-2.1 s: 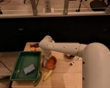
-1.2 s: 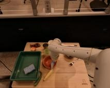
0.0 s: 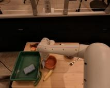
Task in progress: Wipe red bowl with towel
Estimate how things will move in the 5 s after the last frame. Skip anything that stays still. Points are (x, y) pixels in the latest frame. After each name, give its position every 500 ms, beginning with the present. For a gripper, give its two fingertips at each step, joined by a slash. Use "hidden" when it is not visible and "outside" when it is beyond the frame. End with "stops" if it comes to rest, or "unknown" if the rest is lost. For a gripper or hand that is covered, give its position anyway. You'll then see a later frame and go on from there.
small grey-blue towel: (43, 64) (46, 64) (49, 63) (47, 61) (44, 64) (47, 67) (50, 65) (46, 65) (45, 64) (49, 64) (51, 64)
robot's right gripper: (45, 60)/(44, 60) (48, 64)/(48, 63) (51, 61)/(50, 60) (48, 57)/(48, 57) (44, 60)/(43, 60) (48, 64)/(47, 64) (51, 61)/(51, 61) (49, 57)/(48, 57) (45, 61)/(44, 61) (50, 62)/(50, 62) (52, 61)/(52, 60)

